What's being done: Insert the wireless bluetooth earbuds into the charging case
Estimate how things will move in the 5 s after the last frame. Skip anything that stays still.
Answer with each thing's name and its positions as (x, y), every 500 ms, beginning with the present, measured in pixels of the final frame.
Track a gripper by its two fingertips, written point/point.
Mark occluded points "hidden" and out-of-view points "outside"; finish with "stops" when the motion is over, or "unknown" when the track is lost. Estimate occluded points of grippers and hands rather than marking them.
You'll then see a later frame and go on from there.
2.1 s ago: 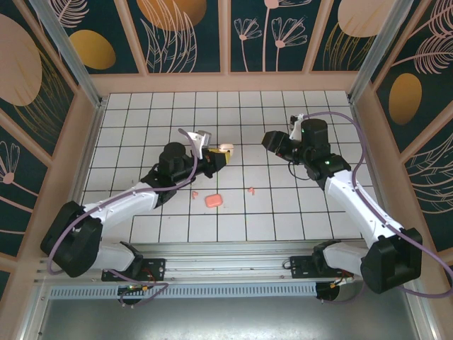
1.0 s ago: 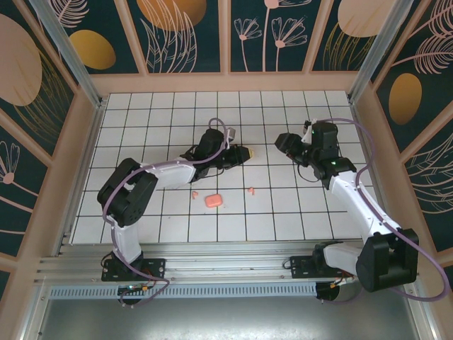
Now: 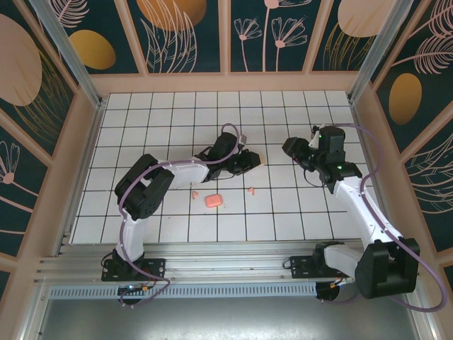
white earbud case: (258, 160) (260, 165) (261, 170) stops
robot's left gripper: (258, 164)/(261, 162) (259, 168)/(262, 166) (261, 173)/(264, 171) (261, 173)/(265, 171) (252, 173)/(261, 170) (225, 173)/(238, 169) (203, 193)/(218, 185) (202, 201)/(219, 192) (206, 201)/(223, 193) (205, 205)/(223, 198) (205, 205)/(222, 201)
robot's right gripper: (285, 145)/(292, 152) (287, 147)/(294, 154) (287, 149)/(295, 155) (289, 149)/(296, 156) (291, 150)/(298, 156) (290, 151)/(297, 157) (288, 152)/(295, 159) stops

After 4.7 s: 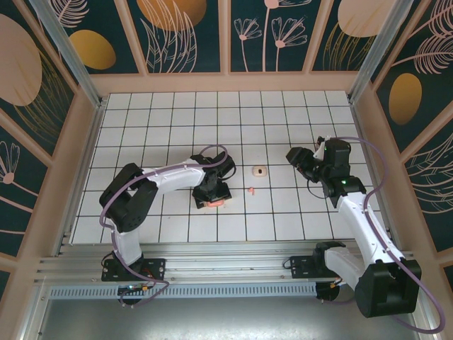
pink charging case: (215, 200) (214, 201) (215, 193) (214, 186) (212, 179) (216, 174) (220, 174) (220, 174) (220, 174) (220, 174) (227, 164)
robot's left gripper: (206, 205)/(223, 199) (207, 205)/(220, 202) (209, 195)/(223, 193) (204, 187)/(217, 187) (205, 180)/(217, 184) (211, 172)/(221, 180) (215, 169)/(224, 180) (216, 168)/(225, 179) (216, 168)/(225, 179) (216, 168)/(225, 180) (208, 156)/(226, 177)
robot's right gripper: (288, 154)/(295, 161) (288, 155)/(295, 161) (286, 155)/(293, 162) (266, 150)/(273, 155) (250, 150)/(257, 155) (240, 151)/(246, 154) (228, 163)/(235, 165) (222, 170)/(229, 171) (220, 173)/(226, 174) (222, 174)/(225, 174) (230, 165)/(233, 165)

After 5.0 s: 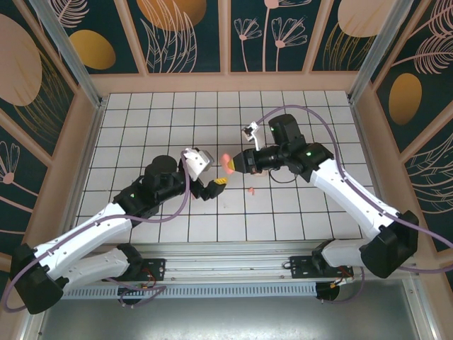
pink charging case: (227, 164) (233, 167) (237, 171) (232, 178) stops
robot's left gripper: (208, 156)/(225, 177) (210, 153)/(222, 176) (217, 160)/(222, 183) (222, 167)/(223, 184) (224, 175)/(224, 187) (224, 178)/(224, 184) (228, 180)/(228, 185) (230, 178)/(230, 183) (229, 175)/(230, 186) (229, 176)/(229, 187) (229, 178)/(229, 184)
robot's right gripper: (231, 165)/(233, 165) (243, 161)/(245, 159) (244, 174)/(244, 171) (237, 184)/(236, 180) (235, 183)/(235, 179) (233, 183)/(233, 179) (241, 188)/(241, 174) (236, 185)/(236, 172) stops

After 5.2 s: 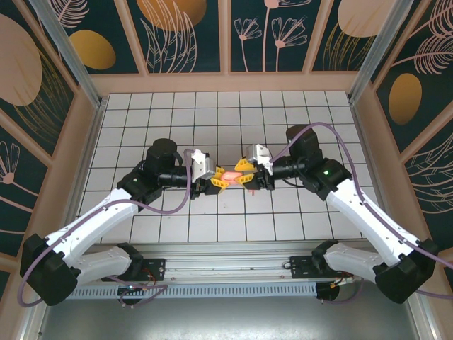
pink charging case: (231, 177) (232, 179) (226, 179) (215, 181) (211, 179) (212, 178) (212, 178) (212, 178) (213, 178) stops
robot's left gripper: (229, 178)/(229, 184) (229, 179)/(229, 184) (224, 183)/(225, 187) (211, 188)/(212, 191) (211, 183)/(213, 186) stops
robot's right gripper: (236, 179)/(236, 170) (240, 169)/(241, 159) (246, 160)/(250, 150) (256, 174)/(264, 173) (252, 181)/(262, 180) (248, 189)/(258, 186) (248, 192)/(256, 189) (247, 189)/(254, 187) (247, 189)/(254, 187) (248, 189)/(253, 187) (246, 175)/(251, 174)

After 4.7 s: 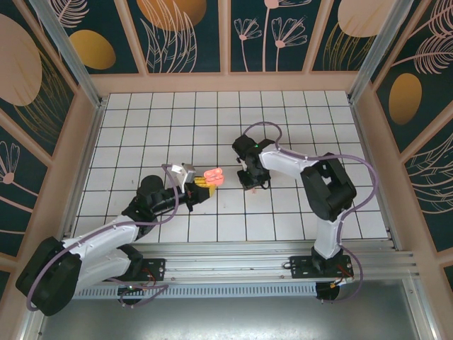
pink charging case: (214, 177) (216, 175) (219, 172) (220, 169) (220, 166) (220, 165) (219, 165) (218, 164) (217, 164) (199, 160) (169, 154)
pink earbud: (253, 188) hidden hidden hidden hidden hidden hidden hidden (222, 164) (203, 160) (173, 152)
robot's left gripper: (212, 182)/(214, 185) (215, 184)/(217, 187) (217, 178)/(219, 181) (219, 172)/(221, 175) (220, 170)/(221, 173) (219, 170)/(221, 173) (219, 170)/(220, 173) (218, 170)/(220, 173) (218, 170)/(219, 173) (198, 157)/(201, 159) (159, 152)/(162, 152)
robot's right gripper: (248, 187)/(253, 185) (242, 161)/(248, 161) (228, 153)/(233, 152) (226, 156)/(230, 154) (225, 157)/(230, 155) (224, 158)/(229, 156) (222, 162)/(226, 159) (220, 167)/(228, 161) (229, 149)/(238, 145) (230, 155)/(239, 155) (200, 173)/(210, 174)

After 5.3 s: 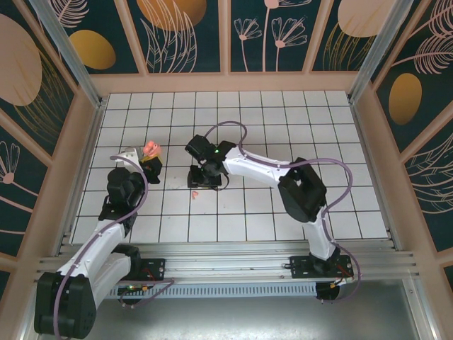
pink charging case: (151, 150) (151, 153) (151, 153) (151, 153) (161, 155) (176, 151) (183, 148) stops
pink earbud: (155, 148) (155, 151) (154, 151) (154, 151) (166, 154) (180, 151) hidden hidden hidden hidden hidden
pink earbud: (195, 195) (195, 195) (195, 195) (195, 195) (197, 189) hidden hidden hidden hidden hidden (182, 150)
robot's left gripper: (153, 156)/(157, 155) (153, 158)/(157, 158) (152, 158)/(156, 158) (152, 158)/(156, 158) (163, 163)/(166, 164) (179, 157)/(182, 159) (184, 152)/(187, 155) stops
robot's right gripper: (193, 186)/(203, 186) (190, 189)/(198, 190) (192, 193)/(200, 193) (193, 193)/(199, 193) (199, 179)/(204, 179) (195, 142)/(201, 141) (183, 141)/(189, 138) (179, 147)/(185, 144) (179, 150)/(185, 147) (178, 152)/(187, 147) (183, 142)/(195, 134)

